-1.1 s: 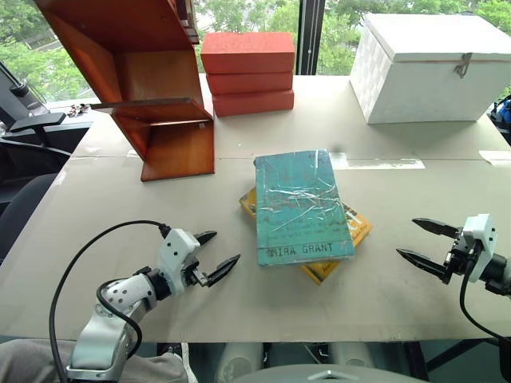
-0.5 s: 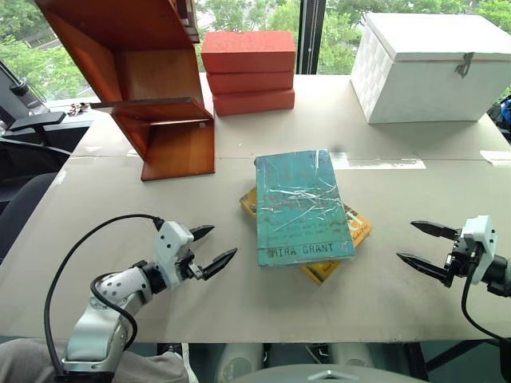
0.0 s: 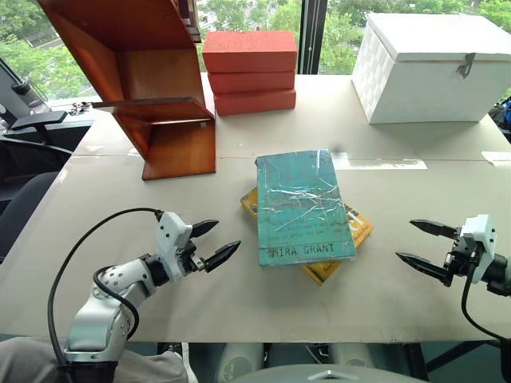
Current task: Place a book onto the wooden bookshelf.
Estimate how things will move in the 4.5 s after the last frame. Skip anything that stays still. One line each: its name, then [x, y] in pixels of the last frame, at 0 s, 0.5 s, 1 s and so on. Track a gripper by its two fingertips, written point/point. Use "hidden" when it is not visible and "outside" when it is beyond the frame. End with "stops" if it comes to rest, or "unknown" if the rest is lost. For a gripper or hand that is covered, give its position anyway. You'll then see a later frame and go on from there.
teal book: [302, 207] [302, 207] [302, 207] [306, 173] [277, 118] [229, 80] [184, 72] [160, 81] [142, 87] [150, 86]
left gripper: [220, 221]/[241, 241] [258, 237]/[269, 242] [278, 249]/[288, 247] [285, 231]/[291, 227] [241, 162]/[241, 154] [178, 96]/[173, 84] [127, 77]/[119, 64] [103, 86]/[94, 73] [80, 98]/[58, 74] [92, 108]/[62, 53]
right gripper: [409, 221]/[395, 253] [417, 217]/[411, 262] [418, 220]/[413, 266] [422, 203]/[417, 248] [422, 159]/[418, 199] [420, 113]/[416, 146] [416, 94]/[413, 125] [412, 98]/[407, 129] [409, 102]/[403, 132] [406, 119]/[398, 148]

